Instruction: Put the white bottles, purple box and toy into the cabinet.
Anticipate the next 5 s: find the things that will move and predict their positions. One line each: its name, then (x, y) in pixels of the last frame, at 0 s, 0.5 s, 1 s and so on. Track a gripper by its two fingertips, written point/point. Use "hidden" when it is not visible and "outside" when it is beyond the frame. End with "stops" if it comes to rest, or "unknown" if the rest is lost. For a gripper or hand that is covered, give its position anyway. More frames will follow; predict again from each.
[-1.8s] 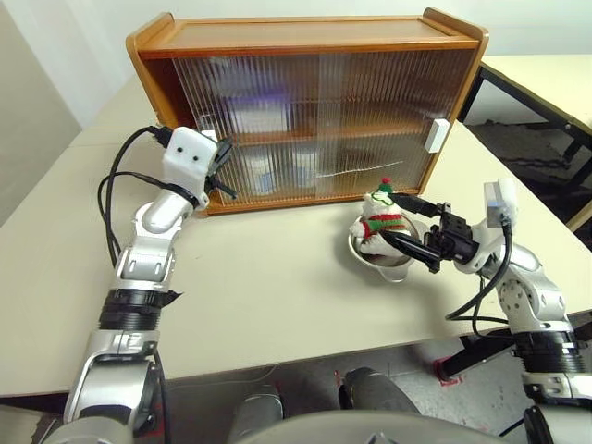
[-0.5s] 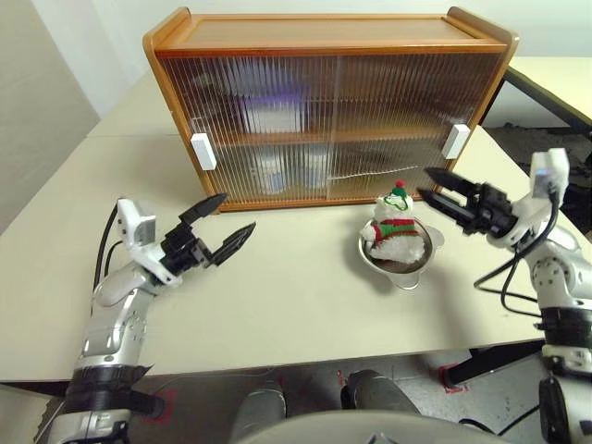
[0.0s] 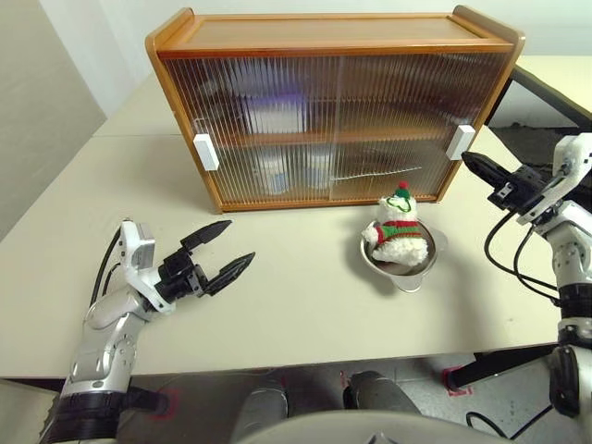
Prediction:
right ribbed sliding door: (401, 129) (401, 129) (395, 128) (365, 129) (331, 130) (282, 131) (295, 131) stops
left gripper: (232, 221)/(255, 253) (239, 220)/(261, 255) (241, 219)/(263, 255) (241, 221)/(262, 258) (240, 223)/(262, 260) (240, 226)/(263, 262) (242, 228)/(265, 264) (244, 223)/(266, 258) (249, 217)/(271, 254) (263, 235)/(279, 277) (259, 235)/(276, 276)
right gripper: (462, 153)/(462, 156) (474, 144)/(473, 148) (461, 142)/(459, 147) (428, 142)/(426, 147) (393, 139)/(392, 144) (345, 137)/(344, 142) (392, 150)/(386, 162) (446, 188)/(426, 203) (424, 216)/(398, 227) (398, 220)/(385, 226) (404, 211)/(394, 216)

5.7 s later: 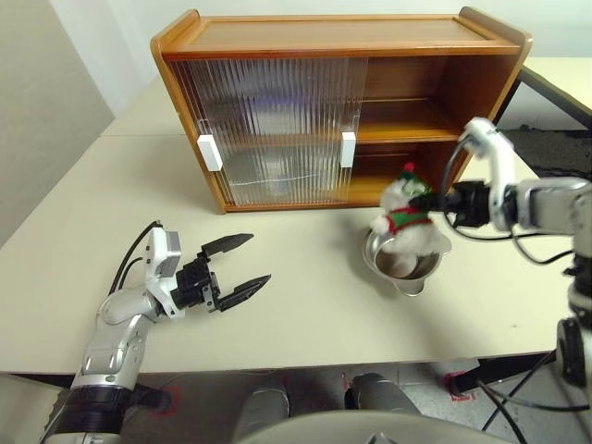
white plush toy in sweater: (409, 215) (411, 156) (408, 108) (411, 80) (407, 92) (407, 93) stops
steel bowl: (402, 253) (401, 251) (400, 250) (401, 251) (401, 251) (401, 251) (404, 253) (404, 253) (404, 253) (399, 253) (394, 224)
right gripper: (413, 198)/(408, 203) (420, 142)/(414, 145) (419, 96)/(414, 99) (427, 68)/(423, 73) (416, 81)/(409, 86) (435, 65)/(423, 76) (469, 120)/(442, 139) (459, 219)/(455, 222) (438, 225)/(435, 228) (435, 243)/(433, 245) (430, 208)/(428, 210)

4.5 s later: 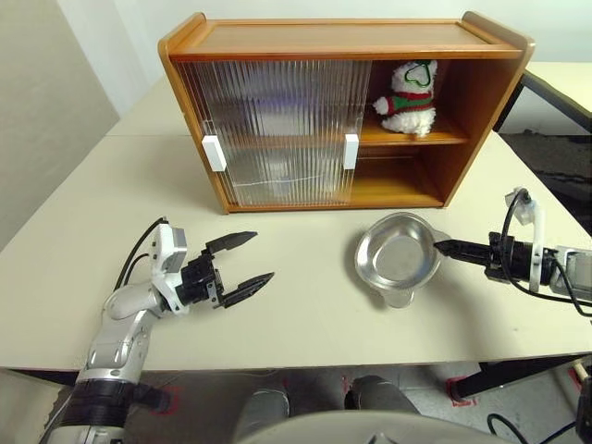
steel bowl: (399, 253) (394, 224) (392, 190) (397, 179) (386, 170) stops
right gripper: (435, 243)/(433, 245) (430, 208)/(428, 210) (430, 183)/(428, 186) (430, 176)/(428, 179) (415, 167)/(413, 169) (411, 164)/(409, 167) (397, 167)/(394, 172) (357, 172)/(354, 175) (318, 154)/(316, 157) (316, 152)/(314, 154) (335, 144)/(333, 147)

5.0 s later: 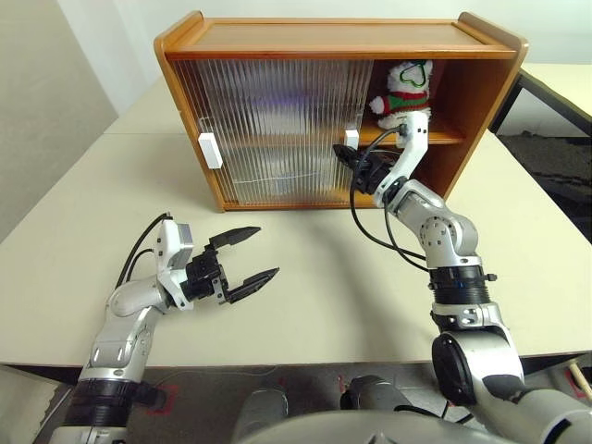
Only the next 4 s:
left ribbed sliding door: (273, 132) (278, 132) (283, 132) (280, 132) (278, 132) (277, 130) (260, 131) (265, 132) (270, 132)
right ribbed sliding door: (295, 133) (320, 133) (345, 132) (368, 132) (386, 132) (407, 130) (399, 130) (401, 131) (403, 132)
left gripper: (261, 228)/(279, 268) (260, 228)/(279, 268) (260, 228)/(278, 268) (260, 227)/(278, 267) (260, 226)/(278, 265) (262, 224)/(278, 265) (248, 227)/(266, 265) (172, 227)/(204, 247) (95, 227)/(142, 229)
right gripper: (335, 144)/(333, 147) (358, 143)/(356, 146) (380, 143)/(378, 145) (403, 141)/(402, 145) (424, 142)/(422, 146) (446, 143)/(444, 147) (428, 157)/(414, 161) (475, 177)/(454, 179) (521, 196)/(494, 198)

